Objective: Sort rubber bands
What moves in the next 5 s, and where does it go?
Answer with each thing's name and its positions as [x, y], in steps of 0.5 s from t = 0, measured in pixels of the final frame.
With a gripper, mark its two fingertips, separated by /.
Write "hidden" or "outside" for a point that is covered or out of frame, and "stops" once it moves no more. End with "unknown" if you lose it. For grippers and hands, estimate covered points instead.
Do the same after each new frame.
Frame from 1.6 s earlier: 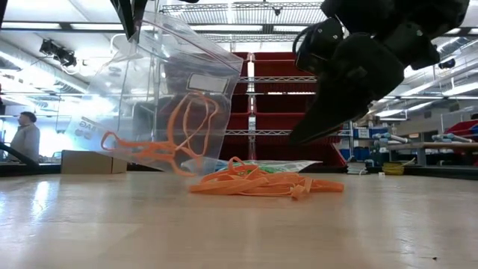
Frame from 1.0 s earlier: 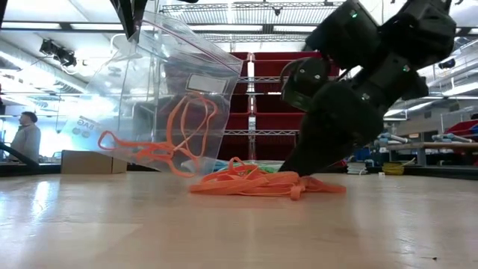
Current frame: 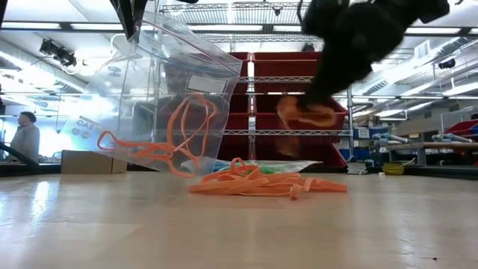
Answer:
orange rubber band: [306, 112] [335, 136] [363, 160] [392, 184] [382, 153] [288, 34] [223, 15] [217, 34] [212, 52] [212, 68] [211, 84]
orange rubber band: [288, 139] [307, 153] [327, 168] [347, 182] [350, 181] [347, 184] stops
robot's right gripper: [296, 104]/[296, 104] [347, 197]/[345, 195] [373, 177]/[373, 177] [401, 194]/[395, 191] [373, 156]/[373, 156] [294, 34]/[294, 34] [231, 16]/[231, 16] [203, 41]/[203, 41] [216, 31]/[220, 37] [298, 67]/[298, 70] [340, 164]/[342, 164]

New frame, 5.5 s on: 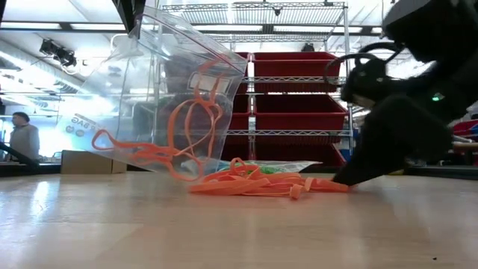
orange rubber band: [344, 184] [293, 102] [229, 46] [196, 65] [184, 112] [181, 132] [185, 138] [187, 140] stops
orange rubber band: [233, 173] [233, 173] [233, 173] [233, 173] [233, 173] [233, 173] [235, 166] [264, 126] [248, 35] [226, 34] [210, 61]
robot's right gripper: [338, 197]/[337, 194] [303, 136]/[303, 136] [230, 30]/[230, 30] [190, 43]/[191, 45] [235, 25]/[235, 32] [267, 105]/[266, 112] [246, 170]/[247, 171] [255, 104]/[255, 104] [249, 14]/[249, 14] [225, 5]/[225, 5] [191, 26]/[191, 26]

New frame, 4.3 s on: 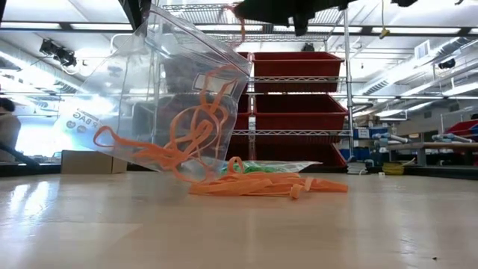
orange rubber band: [217, 91] [216, 91] [215, 91] [214, 91] [214, 91] [213, 92] [211, 93] [211, 94] [211, 94] [209, 95] [204, 98]
orange rubber band: [233, 24] [217, 50] [200, 77] [190, 96] [187, 104] [185, 108] [183, 110] [183, 111] [182, 112] [180, 117] [180, 121]
orange rubber band: [319, 188] [319, 188] [319, 188] [319, 188] [319, 188] [327, 176] [330, 138] [298, 34] [228, 40] [186, 88] [171, 121]
orange rubber band: [314, 185] [314, 185] [314, 185] [314, 185] [314, 185] [315, 180] [307, 175] [266, 174] stops
robot's right gripper: [237, 11]/[237, 11] [195, 18]/[195, 18] [212, 61]/[213, 62] [250, 14]/[252, 29] [315, 151]/[313, 153] [310, 199]/[308, 197] [322, 132]/[322, 132] [286, 19]/[286, 19] [212, 17]/[212, 17] [185, 49]/[186, 53] [226, 13]/[228, 29]

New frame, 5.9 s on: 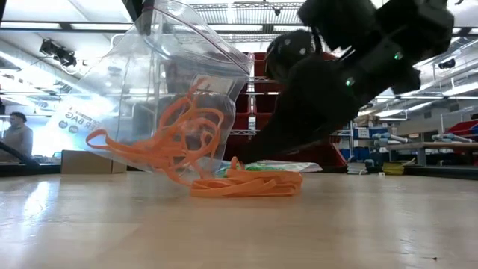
orange rubber band: [191, 103] [178, 101] [176, 103] [177, 105] [177, 107] stops
orange rubber band: [238, 170] [244, 120] [245, 48] [225, 37] [197, 61] [186, 99] [183, 119] [183, 122] stops
orange rubber band: [265, 182] [265, 182] [265, 182] [265, 182] [265, 182] [265, 182] [265, 182] [265, 182] [265, 182] [263, 181] [263, 165]
orange rubber band: [264, 176] [266, 176] [267, 176] [267, 176] [267, 176] [267, 176] [267, 176] [267, 176] [267, 176] [267, 175] [278, 174]
orange rubber band: [275, 181] [276, 181] [277, 181] [277, 181] [277, 181] [277, 181] [277, 181] [277, 181] [277, 181] [277, 180] [287, 182]
robot's right gripper: [240, 156]/[242, 158] [244, 138]/[244, 138] [264, 17]/[264, 17] [214, 4]/[214, 4] [196, 50]/[196, 50] [210, 34]/[211, 49] [272, 44]/[270, 53] [297, 118]/[295, 124] [289, 121]/[289, 129] [266, 166]/[267, 173] [250, 177]/[250, 178]

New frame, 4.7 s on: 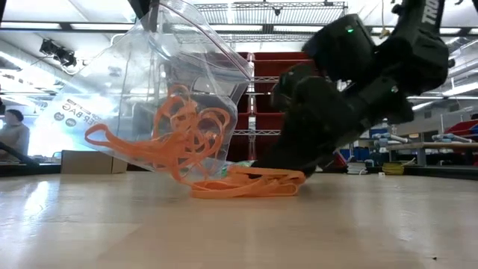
orange rubber band: [178, 109] [179, 109] [180, 109] [180, 110] [181, 110] [182, 112] [182, 113] [184, 116] [185, 118] stops
orange rubber band: [185, 123] [186, 124] [187, 124] [187, 125] [188, 125] [189, 127] [189, 128] [189, 131] stops
orange rubber band: [261, 179] [264, 155] [242, 122] [220, 88] [203, 64] [204, 79] [198, 87] [160, 103] [139, 115] [143, 116] [146, 118]
orange rubber band: [267, 173] [285, 174] [295, 179] [306, 183] [314, 187] [314, 187] [314, 187] [321, 181] [298, 149] [250, 100] [202, 51]
orange rubber band: [277, 179] [294, 183] [304, 185] [315, 187] [323, 189] [323, 189] [323, 189] [322, 188] [322, 188] stops
orange rubber band: [267, 190] [275, 187] [281, 186] [287, 186] [291, 185] stops
robot's right gripper: [249, 182]/[250, 187] [261, 155]/[261, 155] [261, 23]/[261, 23] [204, 14]/[204, 14] [189, 53]/[189, 53] [243, 17]/[239, 37] [318, 136]/[311, 138] [323, 202]/[322, 201] [305, 116]/[305, 116] [265, 17]/[265, 17] [200, 36]/[200, 36]

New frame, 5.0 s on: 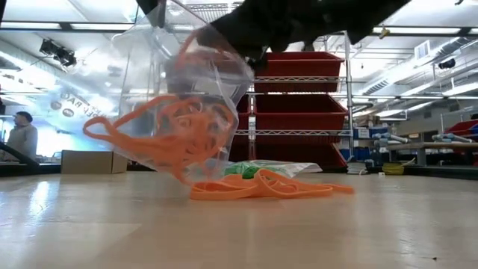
clear zipper bag: [160, 95] [175, 95] [185, 94] [179, 98] [173, 117] [179, 122] [186, 119] [189, 121] [168, 124] [175, 116] [172, 113]
orange rubber band: [187, 120] [193, 120] [198, 120] [196, 125] [196, 143] [209, 149] [218, 147] [223, 147] [204, 148] [208, 142] [196, 137]
orange rubber band: [189, 147] [192, 146] [196, 145] [197, 149] [192, 163] [204, 168] [215, 167] [220, 167] [197, 170] [200, 163] [191, 159]
orange rubber band: [191, 123] [197, 123] [202, 122] [202, 127] [200, 146] [213, 151] [223, 149] [228, 149] [208, 151] [212, 144] [202, 141]
orange rubber band: [164, 146] [169, 142] [173, 140] [173, 143] [170, 163] [183, 170] [194, 169] [200, 169] [179, 175] [179, 167] [173, 161]
orange rubber band: [190, 132] [193, 132] [197, 131] [197, 135] [198, 152] [212, 157] [222, 156] [227, 156] [204, 157] [208, 150] [196, 147]
orange rubber band: [146, 118] [154, 119] [161, 118] [161, 122] [164, 145] [175, 152] [185, 150] [191, 151] [171, 156] [170, 148] [165, 146]
orange rubber band: [202, 51] [201, 91] [206, 112] [207, 120] [209, 138] [222, 142] [232, 140] [238, 138] [215, 139] [220, 133] [207, 133]
orange rubber band: [326, 189] [326, 189] [326, 189] [326, 189] [326, 189] [324, 188] [287, 63] [261, 16] [258, 3] [206, 4] [185, 20]
orange rubber band: [227, 191] [228, 191] [228, 191] [228, 191] [228, 191] [236, 192] [245, 190] [254, 189] stops
orange rubber band: [291, 185] [291, 185] [291, 185] [291, 185] [294, 185] [299, 186] [304, 186] [308, 190] [317, 195] stops
robot's left gripper: [158, 24]/[158, 24] [167, 20]/[166, 20] [185, 25]/[184, 25] [177, 31]/[177, 31] [171, 58]/[171, 58] [177, 58]/[176, 58] [183, 50]/[182, 50] [184, 55]/[184, 55] [138, 73]/[138, 73] [159, 56]/[159, 56] [139, 82]/[139, 82]
robot's right gripper: [200, 36]/[200, 36] [202, 52]/[202, 52] [215, 48]/[213, 65] [305, 54]/[299, 64] [345, 186]/[338, 181] [331, 196]/[331, 195] [297, 63]/[297, 63] [266, 11]/[266, 11] [250, 1]/[250, 1] [212, 7]/[212, 7] [203, 14]/[203, 14]

